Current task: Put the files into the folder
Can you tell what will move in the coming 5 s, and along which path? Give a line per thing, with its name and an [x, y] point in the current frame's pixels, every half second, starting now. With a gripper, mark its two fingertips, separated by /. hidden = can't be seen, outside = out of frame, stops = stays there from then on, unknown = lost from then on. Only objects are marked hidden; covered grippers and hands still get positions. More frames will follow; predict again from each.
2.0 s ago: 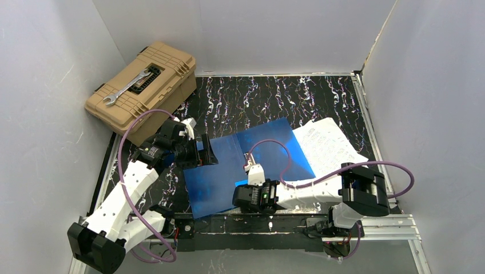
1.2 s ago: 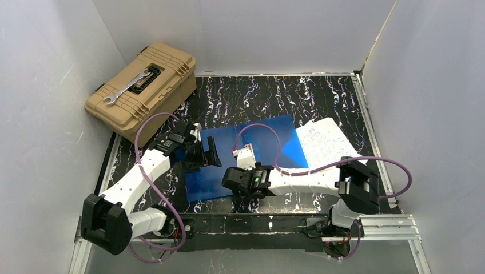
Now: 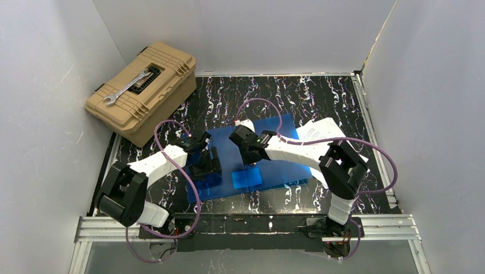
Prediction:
robot's right gripper: [247, 160]/[250, 159] [247, 161]/[250, 161] [249, 160]/[250, 160] [249, 161]/[249, 161] [250, 161]/[250, 161] [253, 160]/[253, 160] [253, 157]/[253, 157] [252, 147]/[252, 147] [261, 151]/[261, 151] [256, 161]/[256, 161] [249, 158]/[249, 158]

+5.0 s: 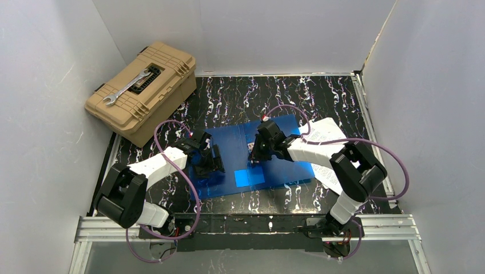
densely printed paper sheet: [331, 154] [331, 154] [331, 154] [331, 154] [331, 154] [331, 154] [331, 154] [331, 154] [331, 154] [327, 151] [323, 148]
robot's left gripper: [208, 176]/[223, 171] [208, 176]/[223, 171] [208, 177]/[223, 172] [205, 176]/[222, 171] [206, 167]/[225, 163] [205, 166]/[224, 168] [204, 170]/[222, 173] stops
robot's right gripper: [249, 158]/[249, 158] [246, 146]/[246, 146] [245, 134]/[245, 134] [259, 123]/[266, 124] [293, 137]/[316, 141] [332, 153]/[354, 164] [345, 154]/[363, 168] [350, 155]/[366, 170] [349, 155]/[364, 170] [355, 156]/[361, 163] [355, 159]/[355, 159]

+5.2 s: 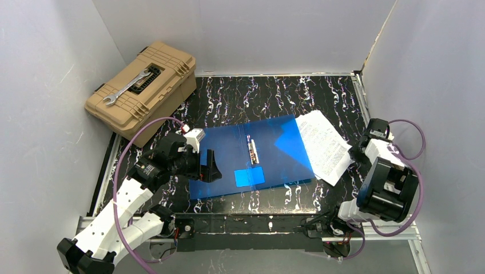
densely printed paper sheet: [321, 147] [321, 147] [321, 147] [321, 147] [321, 147] [320, 146] [320, 144] [322, 143] [325, 142] [330, 140] [334, 137]
lightly printed paper sheet: [318, 148] [318, 148] [318, 148] [318, 148] [317, 148] [316, 147] [316, 145] [317, 144] [321, 143] [326, 141] [330, 138]
robot's left gripper: [202, 171]/[222, 175] [210, 163]/[228, 166] [245, 141]/[262, 140] [287, 131]/[303, 128] [295, 141]/[309, 136] [291, 146]/[306, 142] [291, 147]/[306, 143] [291, 147]/[306, 143] [290, 148]/[304, 144] stops
robot's right gripper: [354, 158]/[354, 158] [353, 137]/[360, 145] [347, 145]/[361, 160] [349, 147]/[364, 163] [345, 148]/[359, 165] [339, 147]/[351, 163] [336, 150]/[340, 157] [340, 150]/[343, 154] [347, 147]/[348, 147] [352, 142]/[352, 143] [354, 137]/[356, 140]

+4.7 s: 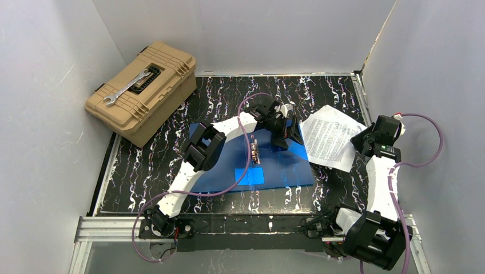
densely printed paper sheet: [332, 139] [335, 136] [343, 130] [339, 118] [330, 103] [322, 96] [318, 103] [308, 115] [297, 123] [288, 128] [278, 138]
lightly printed paper sheet: [328, 140] [332, 137] [342, 132] [339, 120] [331, 104] [324, 97] [318, 106] [307, 118] [300, 123] [297, 122] [295, 121]
robot's left gripper: [288, 148]/[302, 144] [286, 148]/[301, 144] [286, 144]/[301, 140] [283, 139]/[298, 133] [281, 128]/[294, 118] [284, 117]/[294, 104] [291, 103]/[292, 103] [290, 107]/[290, 106] [285, 113]/[286, 112] [276, 110]/[277, 109] [260, 127]/[261, 127]
robot's right gripper: [353, 139]/[354, 140] [356, 137]/[356, 139] [365, 126]/[365, 126] [361, 116]/[361, 116] [356, 101]/[356, 101] [351, 96]/[351, 96] [344, 107]/[344, 107] [334, 133]/[335, 135] [337, 137]/[345, 150] [332, 122]/[344, 135] [308, 114]/[317, 117]

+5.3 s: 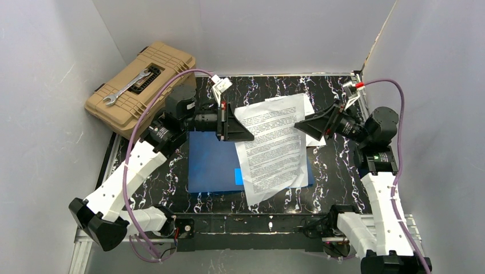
densely printed paper sheet: [272, 148] [271, 152] [272, 150] [274, 147] [279, 139] [283, 144] [283, 148] stops
robot's left gripper: [254, 136]/[254, 136] [252, 141]/[252, 141] [249, 140]/[249, 140] [246, 139]/[249, 142] [216, 141]/[234, 144] [217, 157]/[237, 154] [223, 163]/[242, 158] [218, 168]/[237, 162] [212, 168]/[232, 161] stops
robot's right gripper: [295, 123]/[301, 118] [287, 145]/[287, 135] [287, 153]/[286, 148] [287, 149]/[287, 149] [288, 140]/[288, 140] [288, 141]/[288, 141] [285, 143]/[285, 143] [288, 139]/[288, 139] [284, 141]/[284, 141] stops

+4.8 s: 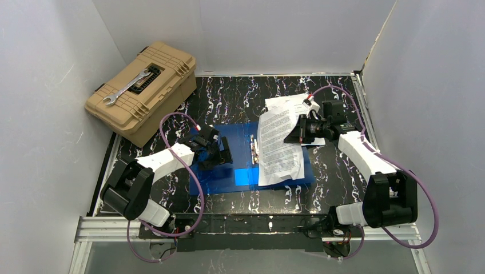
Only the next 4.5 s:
robot's right gripper: [284, 140]/[284, 140] [283, 141]/[283, 141] [283, 141]/[283, 141] [282, 139]/[282, 139] [281, 139]/[281, 139] [281, 137]/[281, 137] [281, 140]/[284, 140] [282, 141]/[288, 142] [284, 143]/[296, 144] [295, 137]/[314, 137]

